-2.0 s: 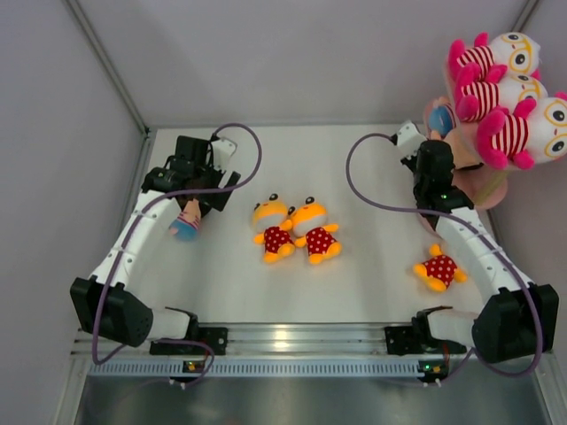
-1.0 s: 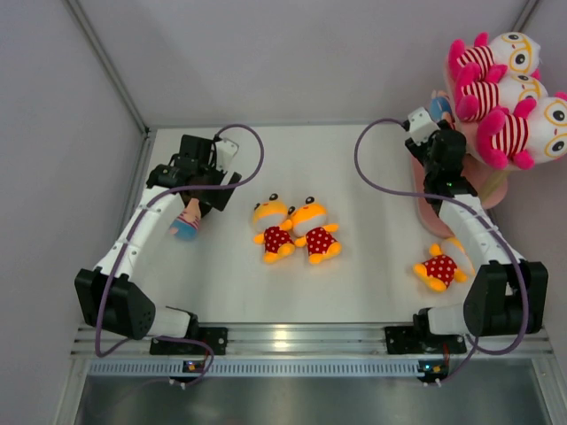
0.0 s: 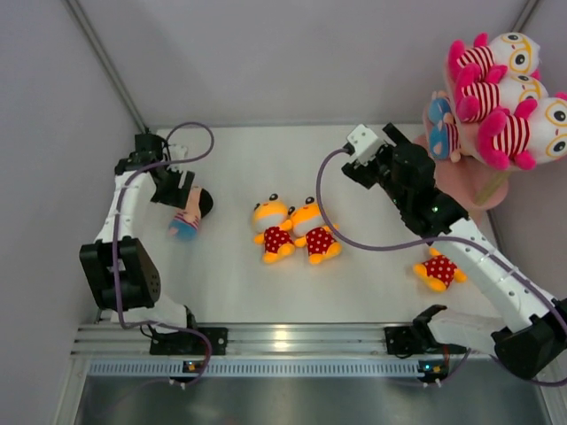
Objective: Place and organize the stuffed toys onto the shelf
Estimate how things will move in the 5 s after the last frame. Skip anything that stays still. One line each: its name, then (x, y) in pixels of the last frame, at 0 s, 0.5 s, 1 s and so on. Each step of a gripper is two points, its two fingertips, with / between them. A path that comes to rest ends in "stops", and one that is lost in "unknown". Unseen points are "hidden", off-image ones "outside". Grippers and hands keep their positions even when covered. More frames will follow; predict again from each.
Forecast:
boy doll with blue shorts: (191, 212) (191, 212) (224, 207) (218, 206) (215, 204) (229, 205) (323, 146) (415, 175) (452, 165) (461, 167) (463, 168)
robot's left gripper: (157, 201)/(183, 207) (152, 220)/(172, 222) (187, 211)/(206, 217) (196, 208)/(208, 212) (198, 208)/(208, 211) (167, 190)/(180, 192) (153, 180)/(168, 182) stops
robot's right gripper: (360, 160)/(387, 134) (327, 189)/(348, 160) (270, 217)/(280, 185) (217, 235)/(220, 208) (205, 230)/(209, 216) (221, 221)/(222, 220) (302, 144)/(303, 143) (411, 176)/(412, 176) (440, 166)/(441, 165) (442, 160)/(444, 160) (451, 164)/(452, 164)

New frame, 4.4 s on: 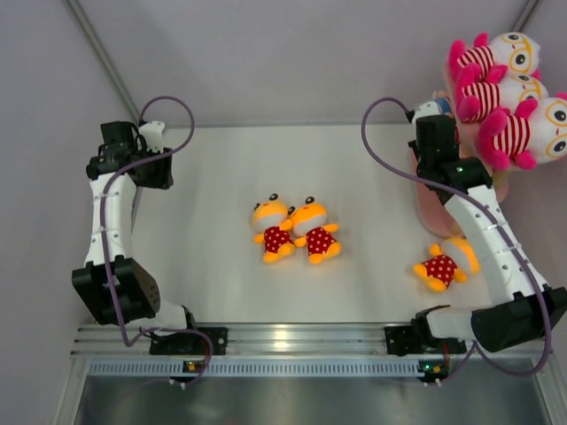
orange plush in red dotted dress: (315, 230) (315, 230) (315, 230) (315, 230) (315, 230) (322, 223) (358, 177) (397, 157) hidden hidden (440, 163)
robot's left gripper: (157, 180)/(172, 182) (157, 180)/(172, 182) (158, 180)/(173, 182) (159, 186)/(176, 188) (163, 197)/(181, 200) (164, 200)/(182, 203) stops
robot's right gripper: (443, 160)/(444, 159) (450, 165)/(452, 164) (432, 172)/(462, 162) (332, 221)/(343, 189) (320, 266)/(317, 238) (323, 249)/(323, 246) (341, 180)/(341, 179) (400, 163)/(401, 163) (415, 152)/(417, 151) (411, 161)/(424, 157) (376, 154)/(396, 145)

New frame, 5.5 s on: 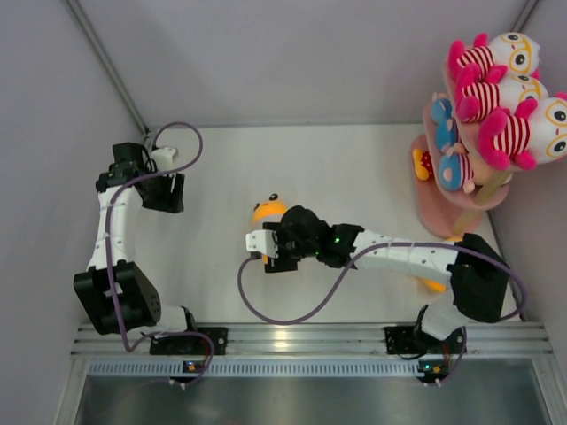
orange plush in red dotted dress: (274, 229) (275, 225) (282, 211) (364, 188) hidden hidden (439, 183) stops
orange plush in red dotted dress: (450, 263) (450, 263) (450, 263) (450, 263) (450, 263) (450, 263) (450, 263) (450, 263) (450, 263) (450, 263) (432, 256)
robot's left gripper: (162, 205)/(183, 209) (159, 213)/(184, 218) (159, 213)/(184, 218) (162, 215)/(187, 219) (163, 214)/(188, 219) (164, 214)/(189, 219) (163, 214)/(188, 219) (163, 214)/(188, 219) (164, 212)/(188, 217) (169, 207)/(192, 213) (169, 207)/(192, 213)
robot's right gripper: (273, 260)/(272, 236) (278, 257)/(276, 237) (283, 234)/(283, 233) (354, 182)/(355, 182) (411, 180)/(412, 180) (421, 185)/(422, 185) (417, 178)/(418, 178) (412, 181)/(426, 170) (368, 201)/(390, 193) (410, 266)/(435, 264) (421, 275)/(426, 274)

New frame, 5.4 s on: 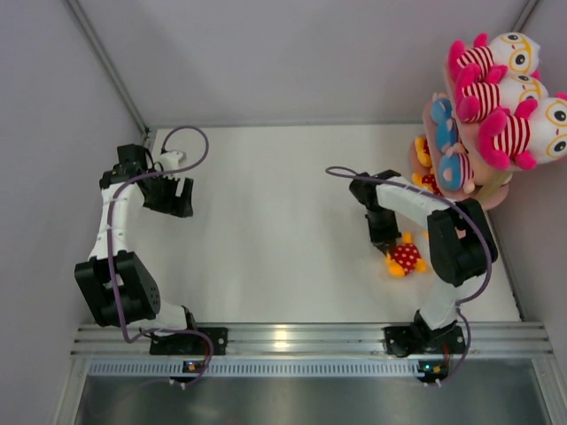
orange plush in red dotted dress: (439, 183) (439, 183) (439, 183) (439, 183) (439, 183) (439, 183) hidden (452, 179) (452, 179) (452, 179) hidden
orange plush in red dotted dress: (416, 251) (333, 216) (330, 210) (335, 206) (360, 206) (397, 206) (418, 202) (387, 204) (356, 204) (352, 196) (349, 192)
robot's right gripper: (388, 255)/(389, 255) (300, 235)/(313, 230) (314, 244)/(322, 225) (328, 242)/(331, 225) (336, 212)/(337, 211) (399, 216)/(400, 215) (410, 211)/(411, 210) (397, 217)/(398, 216) (322, 239)/(333, 217) (389, 186)/(403, 174) (419, 188)/(434, 172)

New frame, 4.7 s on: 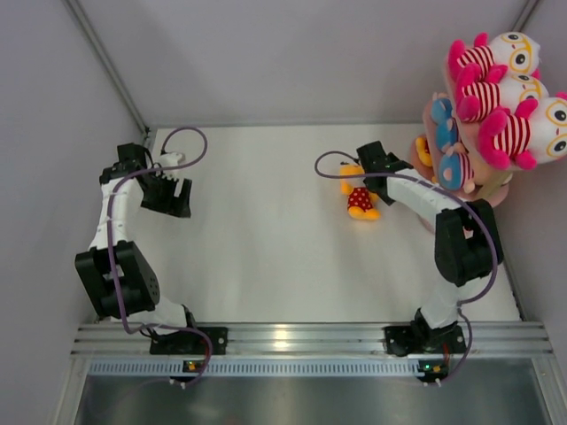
orange plush in red dotted dress: (358, 190) (344, 194) (349, 192) (348, 193) (348, 193) (348, 193) (348, 193) (348, 193) (344, 185) (343, 184) (353, 190)
robot's right gripper: (400, 195)/(415, 180) (423, 190)/(436, 174) (431, 186)/(440, 172) (435, 181)/(437, 179) (425, 160)/(426, 159) (411, 168)/(423, 159) (369, 179)/(383, 164) (361, 236)/(368, 216) (363, 220)/(371, 200) (361, 214)/(368, 194) (362, 205)/(363, 203)

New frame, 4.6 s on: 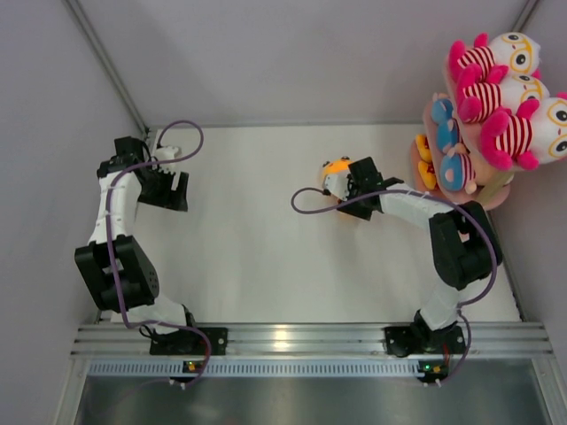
boy doll with blue shorts: (467, 169) (467, 169) (467, 169) (467, 169) (469, 169) (475, 169) (477, 170) stops
orange plush in red dotted dress: (343, 184) (355, 192) (391, 208) (412, 206) (429, 204) (441, 204) stops
robot's right gripper: (362, 211)/(368, 194) (360, 207)/(361, 206) (398, 228)/(401, 228) (409, 213)/(412, 213) (426, 224)/(429, 224) (441, 215)/(443, 215) (435, 216)/(443, 216) (423, 214)/(445, 215) (403, 201)/(425, 198) (412, 226)/(413, 226) (420, 209)/(421, 209)

